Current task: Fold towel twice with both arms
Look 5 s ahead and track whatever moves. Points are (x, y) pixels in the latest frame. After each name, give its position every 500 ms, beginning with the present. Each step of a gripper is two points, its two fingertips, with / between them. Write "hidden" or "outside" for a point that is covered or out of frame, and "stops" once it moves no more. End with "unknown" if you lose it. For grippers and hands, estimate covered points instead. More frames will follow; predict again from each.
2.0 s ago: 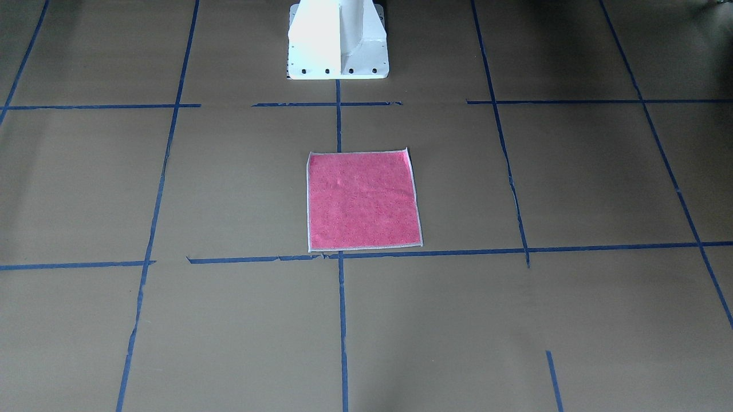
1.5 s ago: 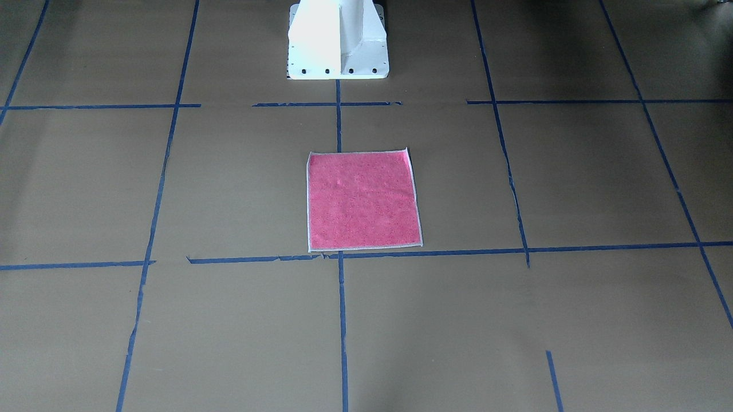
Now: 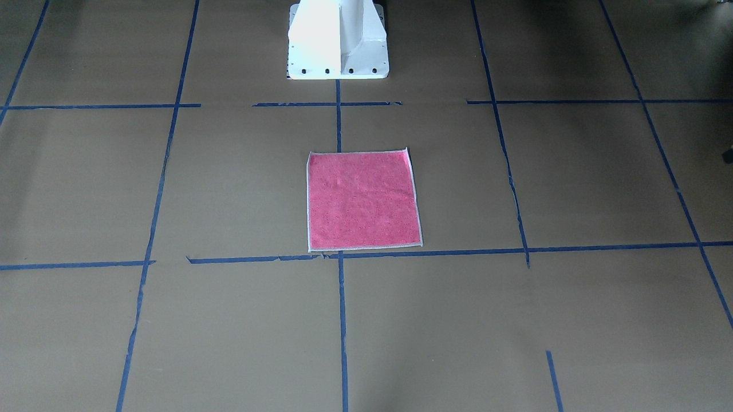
robot's left gripper: outside/(715, 162) (638, 181)/(595, 179) (513, 177)/(472, 183) (464, 159)/(429, 171) (432, 146)/(399, 156) (424, 145)/(397, 153) (416, 148)/(399, 154) (413, 153)/(398, 158) (408, 158)/(406, 159) stops
robot's right gripper: outside outside outside outside (9, 162)/outside (57, 164)/(7, 169) (78, 163)/(29, 167) (80, 162)/(31, 166) (81, 162)/(32, 166) (100, 163)/(51, 165) (199, 161)/(154, 157)

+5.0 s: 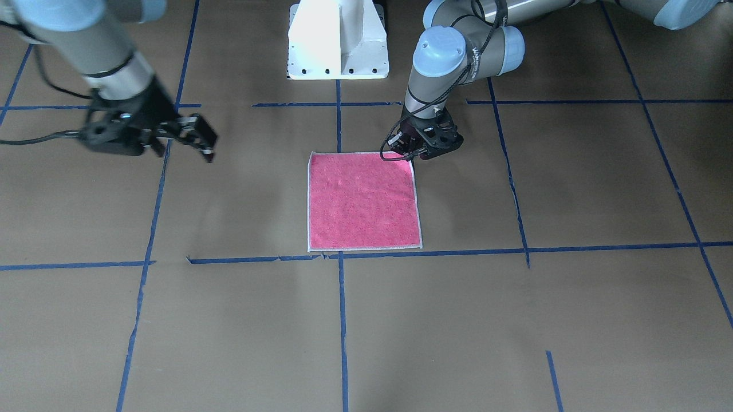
pink and gray towel: (363, 200) (363, 200) (363, 200) (363, 200) (363, 200) (363, 200) (363, 201) (364, 203) (364, 207) (364, 213) (364, 220)
robot's left gripper: (408, 159)/(407, 159) (409, 160)/(408, 161) (409, 160)/(408, 161) (409, 160)/(409, 160) (409, 160)/(409, 160) (409, 160)/(409, 160) (412, 163)/(411, 163) (411, 165)/(410, 165) (407, 171)/(407, 171) (406, 188)/(405, 188) (411, 207)/(410, 207)
robot's right gripper: (209, 160)/(165, 155) (293, 148)/(255, 141) (321, 158)/(288, 150) (326, 157)/(299, 150) (323, 154)/(304, 149) (314, 153)/(311, 152) (312, 159)/(312, 159) (314, 170)/(314, 170) (316, 185)/(316, 185) (320, 209)/(320, 209) (319, 221)/(319, 221)

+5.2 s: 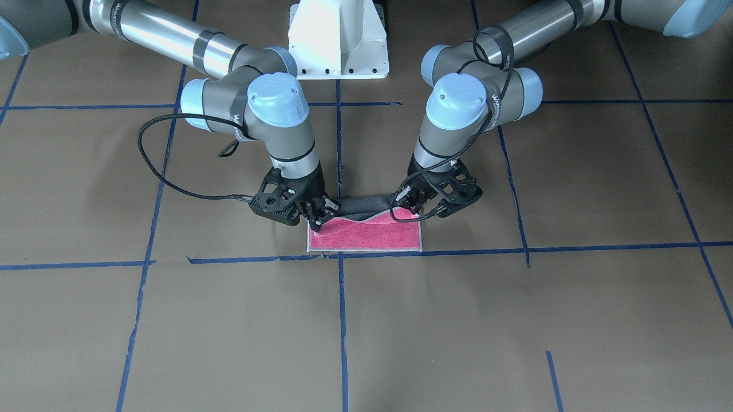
pink and gray towel: (364, 222) (364, 224) (364, 227) (365, 229) (365, 232) (365, 232) (365, 232) (365, 232) (364, 232) (357, 232) (351, 231)
robot's left gripper: (413, 211)/(412, 211) (415, 220)/(414, 220) (420, 226)/(419, 227) (422, 230)/(410, 237) (437, 230)/(405, 249) (429, 207)/(401, 226) (416, 199)/(399, 213) (419, 203)/(406, 213) (420, 204)/(409, 213) (411, 208)/(410, 208) (373, 208)/(372, 209)
robot's right gripper: (319, 226)/(318, 226) (314, 235)/(314, 235) (312, 237)/(312, 237) (315, 243)/(307, 240) (310, 258)/(276, 245) (294, 262)/(254, 247) (277, 261)/(235, 247) (274, 261)/(232, 247) (268, 260)/(227, 245) (258, 262)/(216, 248) (210, 248)/(167, 238)

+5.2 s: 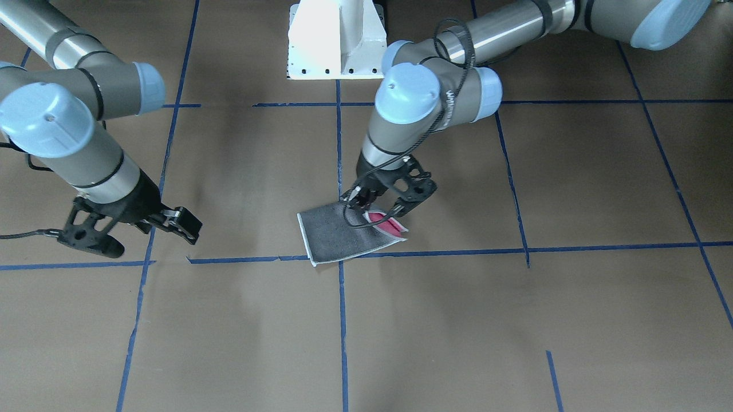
pink and gray towel: (348, 231) (331, 232) (325, 232) stops
robot's left gripper: (342, 215)/(341, 215) (297, 222)/(297, 223) (296, 214)/(283, 220) (320, 206)/(284, 223) (417, 187)/(383, 203) (572, 169)/(533, 176) outside/(696, 156) outside outside stops
robot's right gripper: (185, 234)/(142, 225) (146, 217)/(103, 210) (139, 217)/(96, 210) (130, 219)/(86, 212) (83, 202)/(31, 200) outside outside outside outside stops

